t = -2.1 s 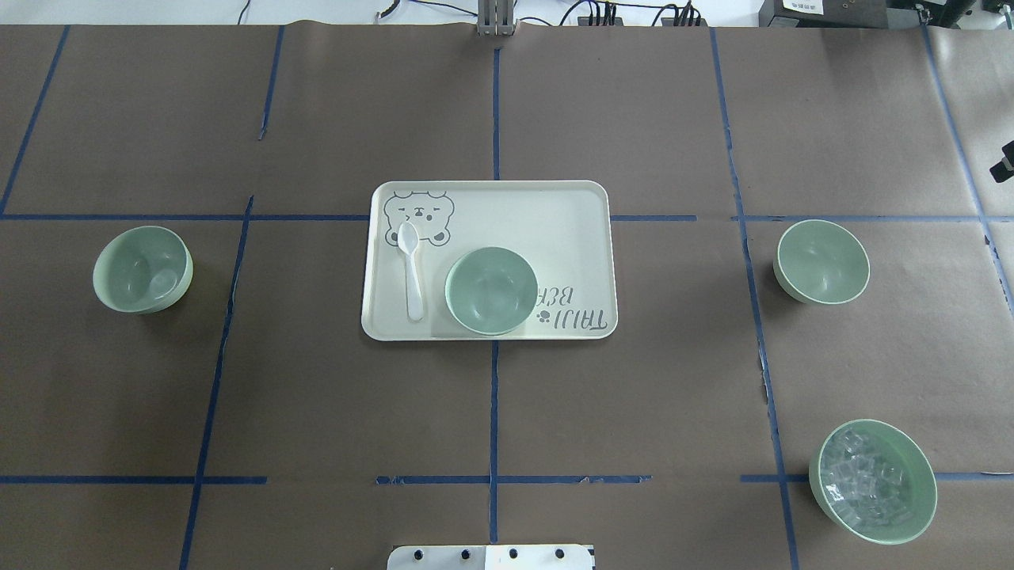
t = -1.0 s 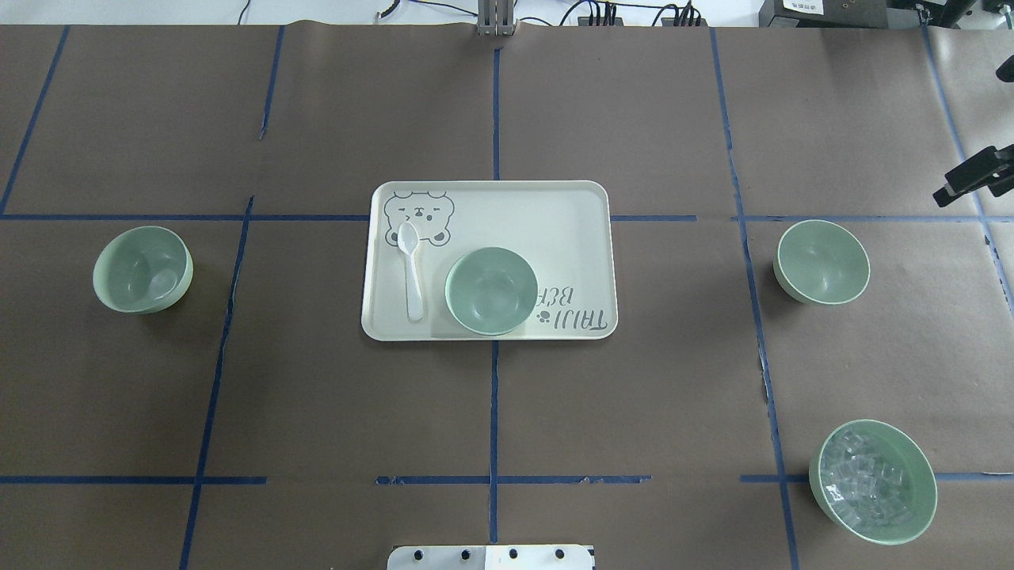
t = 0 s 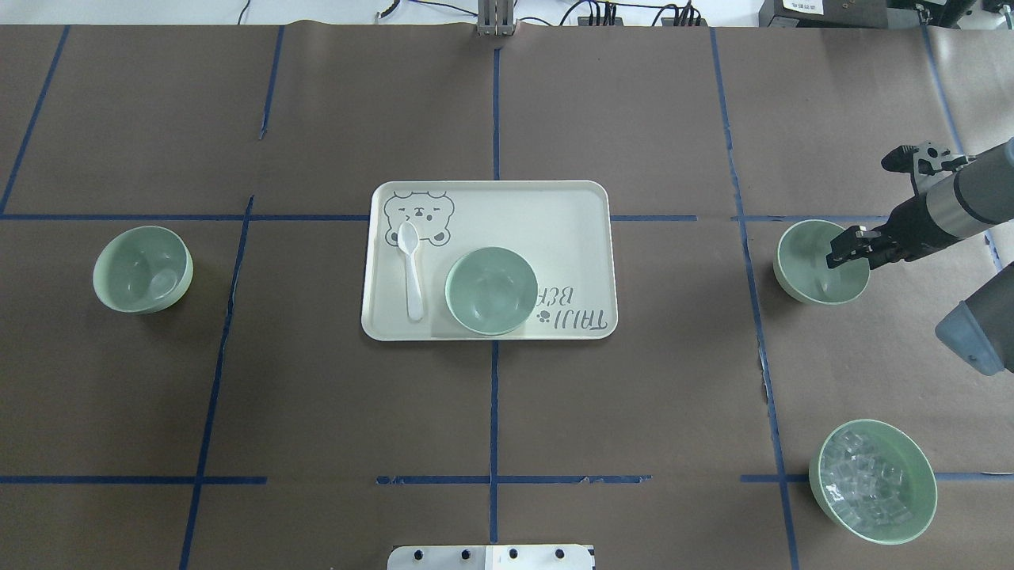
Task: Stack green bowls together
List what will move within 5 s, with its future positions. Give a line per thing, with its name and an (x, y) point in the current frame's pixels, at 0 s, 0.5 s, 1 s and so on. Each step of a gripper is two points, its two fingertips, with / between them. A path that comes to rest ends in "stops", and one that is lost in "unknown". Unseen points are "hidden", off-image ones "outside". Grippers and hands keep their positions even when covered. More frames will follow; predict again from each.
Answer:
green bowl: (822, 263) (783, 246) (642, 230) (528, 240) (506, 265) (488, 287) stops
green bowl: (143, 269) (143, 269) (143, 269) (143, 269) (143, 269) (143, 269) (143, 269) (143, 269) (143, 269) (143, 269) (251, 226)
robot's left gripper: outside outside outside outside outside outside outside (41, 231)/(97, 238) (74, 254)/(125, 259) (102, 270)/(133, 274) (176, 240)/(179, 240)
robot's right gripper: (828, 261)/(872, 262) (827, 255)/(831, 255) (675, 232)/(678, 233) (537, 270)/(539, 271) (525, 287)/(527, 288) (517, 280)/(542, 292) (550, 217)/(599, 249) (700, 172)/(749, 206) (725, 179)/(775, 208) stops

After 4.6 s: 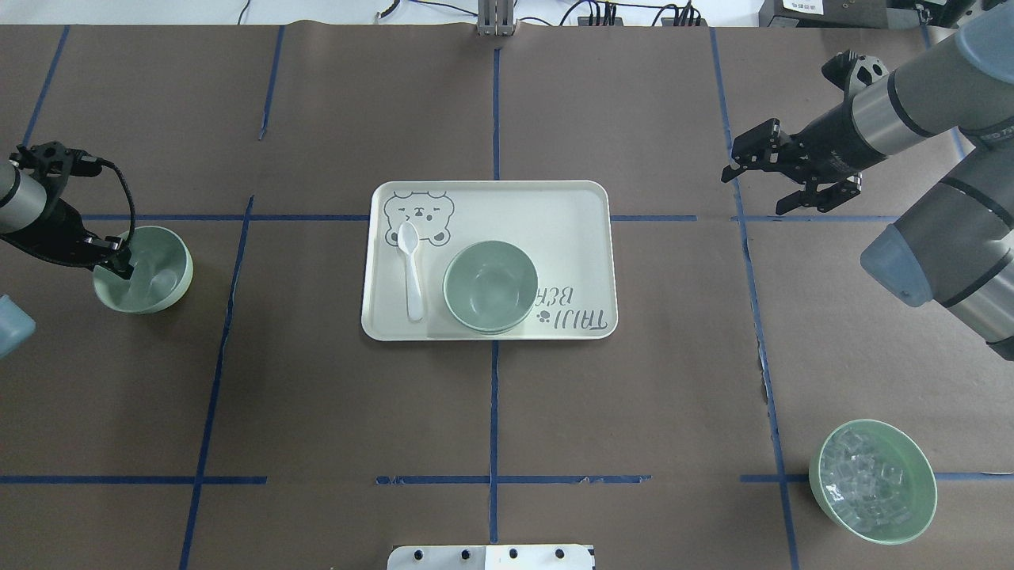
green bowl: (143, 269) (269, 219) (412, 229) (502, 262) (500, 264) (494, 269) (489, 280) stops
robot's left gripper: (106, 270)/(133, 273) (198, 229)/(200, 229) (403, 254)/(405, 253) (461, 283)/(463, 282) (453, 284)/(456, 283) (449, 284)/(453, 282) (431, 293)/(472, 279) (342, 246)/(400, 232) (121, 178)/(180, 185) outside outside
robot's right gripper: (725, 178)/(775, 208) (727, 176)/(776, 206) (735, 170)/(785, 201) (737, 169)/(786, 199) (737, 169)/(786, 199) (737, 169)/(786, 200) (740, 167)/(789, 198) (782, 148)/(832, 177) (891, 141)/(941, 155) (993, 135)/outside outside

